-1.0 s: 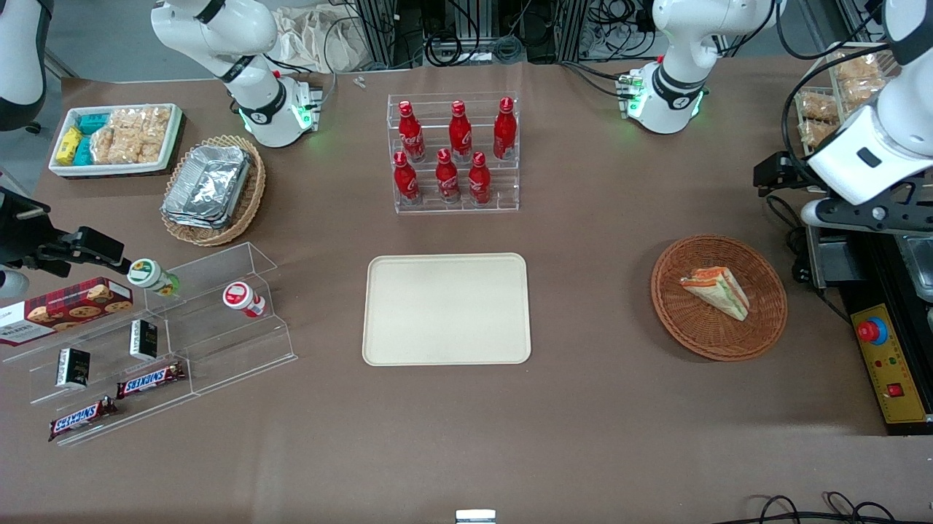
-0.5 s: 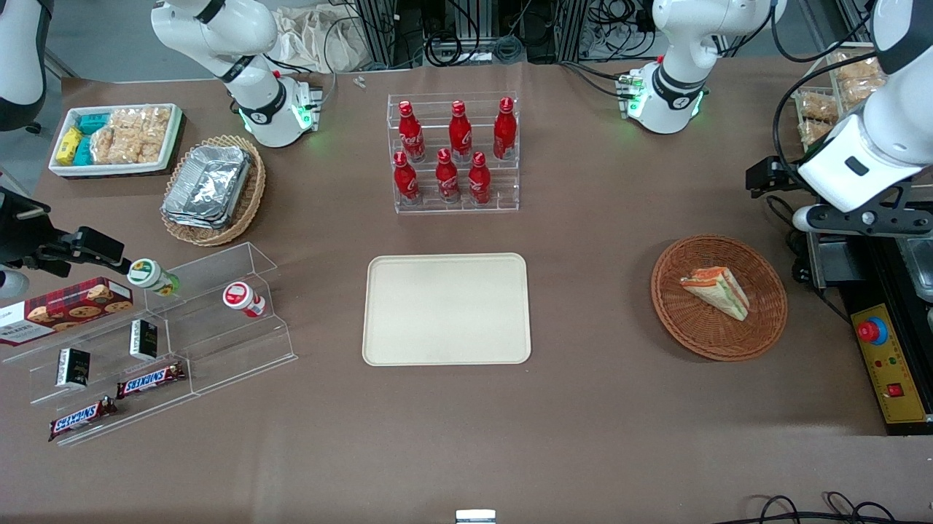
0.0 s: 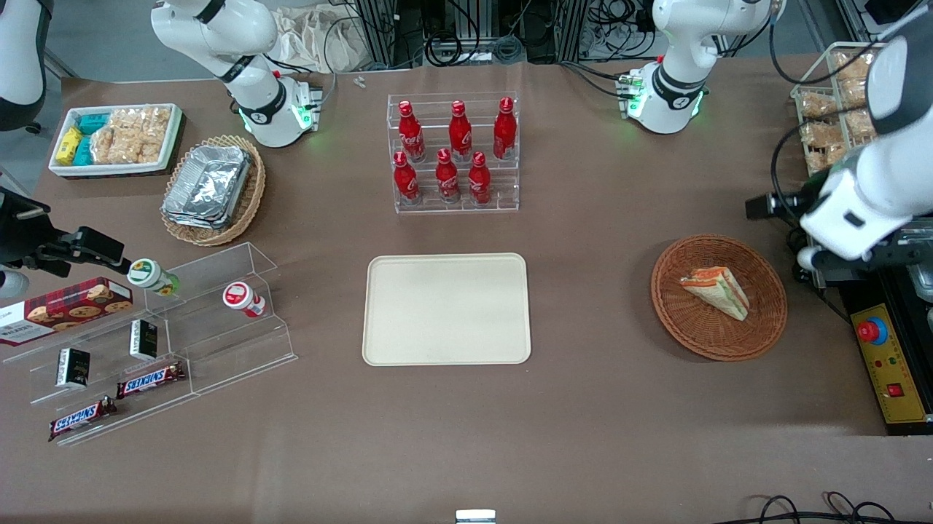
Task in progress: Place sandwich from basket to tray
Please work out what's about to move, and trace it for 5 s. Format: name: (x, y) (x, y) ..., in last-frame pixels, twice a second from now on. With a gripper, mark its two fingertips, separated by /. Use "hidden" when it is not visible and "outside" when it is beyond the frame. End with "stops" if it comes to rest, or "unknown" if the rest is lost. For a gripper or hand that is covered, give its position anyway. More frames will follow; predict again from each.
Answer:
wrapped triangular sandwich: (717, 291) (717, 291) (717, 291) (723, 295) (724, 261) (618, 263) (534, 282) (513, 291) (510, 295) stops
gripper: (753, 216)/(812, 211) (737, 274)/(779, 251) (701, 287)/(729, 261) (709, 292)/(723, 279) (734, 250)/(744, 244) (598, 235)/(609, 233) (511, 252)/(520, 252) (502, 281)/(509, 281) (489, 282)/(520, 283) (490, 289)/(531, 288) (561, 265)/(611, 257)

